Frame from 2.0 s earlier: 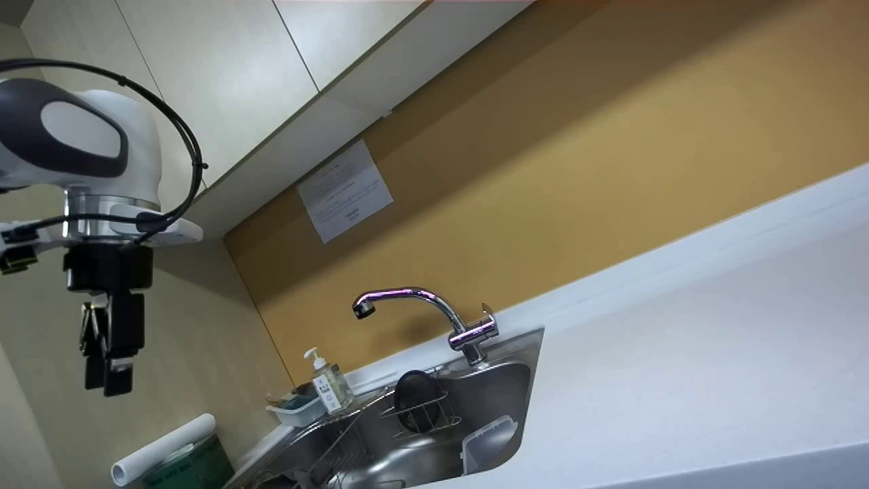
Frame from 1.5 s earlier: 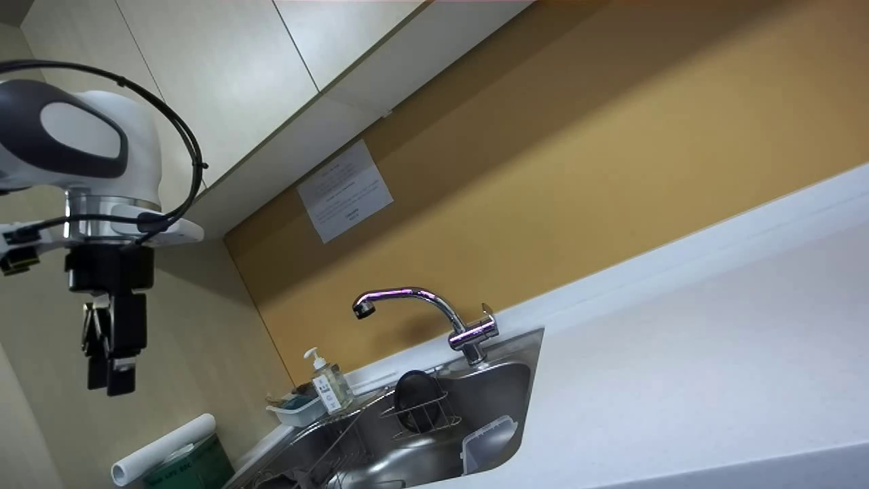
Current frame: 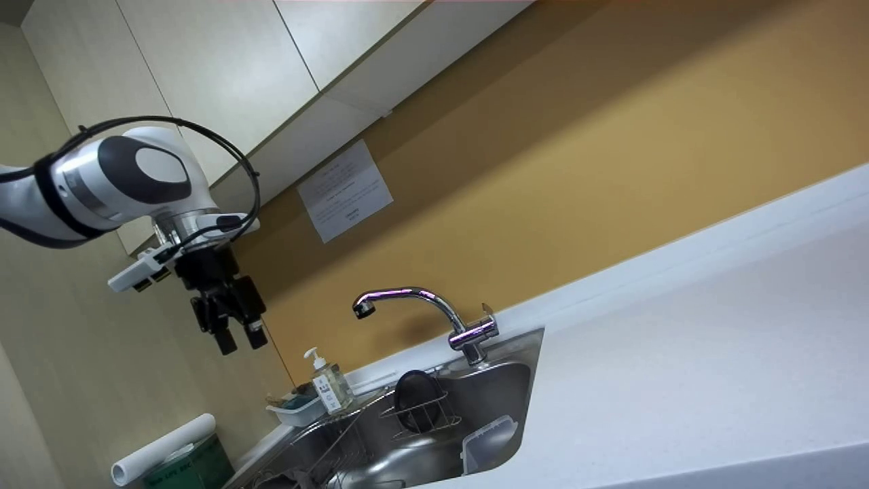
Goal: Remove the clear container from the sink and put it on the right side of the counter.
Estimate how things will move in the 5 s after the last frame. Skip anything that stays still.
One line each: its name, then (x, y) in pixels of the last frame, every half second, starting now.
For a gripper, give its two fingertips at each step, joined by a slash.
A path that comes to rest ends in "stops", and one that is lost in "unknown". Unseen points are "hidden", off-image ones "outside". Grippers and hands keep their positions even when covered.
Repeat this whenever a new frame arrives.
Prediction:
gripper: (260, 346)/(230, 352) (344, 337)/(314, 347) (378, 347)/(347, 362) (389, 351)/(357, 366) (440, 364)/(405, 383) (454, 385)/(417, 405) (456, 389)/(419, 409) (472, 420)/(433, 437) (485, 443)/(446, 458) (489, 454)/(449, 468) (469, 467)/(448, 475)

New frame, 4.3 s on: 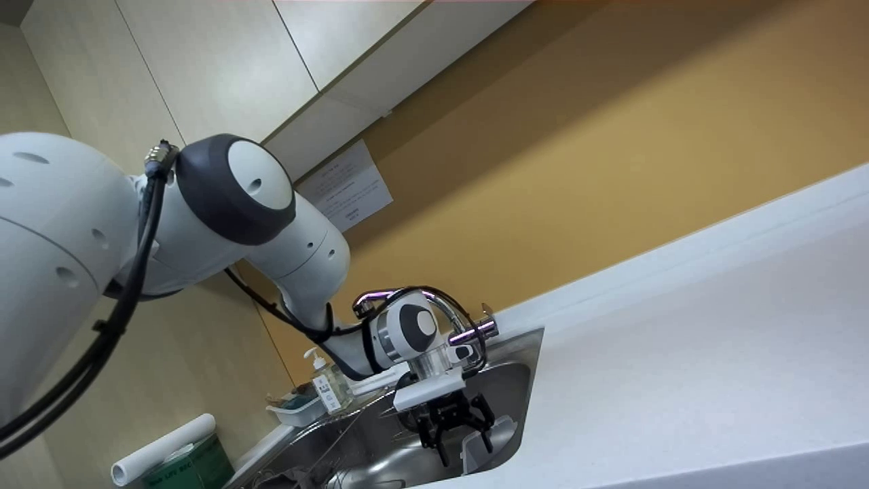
clear plastic container: (494, 451) (491, 453) (487, 455) (480, 457) (463, 440) (464, 402) (464, 364) (490, 337) (517, 355) (528, 358) (538, 357)
gripper: (490, 451)/(450, 465) (479, 461)/(449, 473) (460, 472)/(451, 476) (453, 473)/(451, 474) (434, 452)/(433, 453) (423, 430)/(421, 431) (423, 375)/(421, 376) (453, 332)/(451, 333) (481, 349)/(479, 349) (492, 350)/(489, 350) (504, 348)/(502, 348)

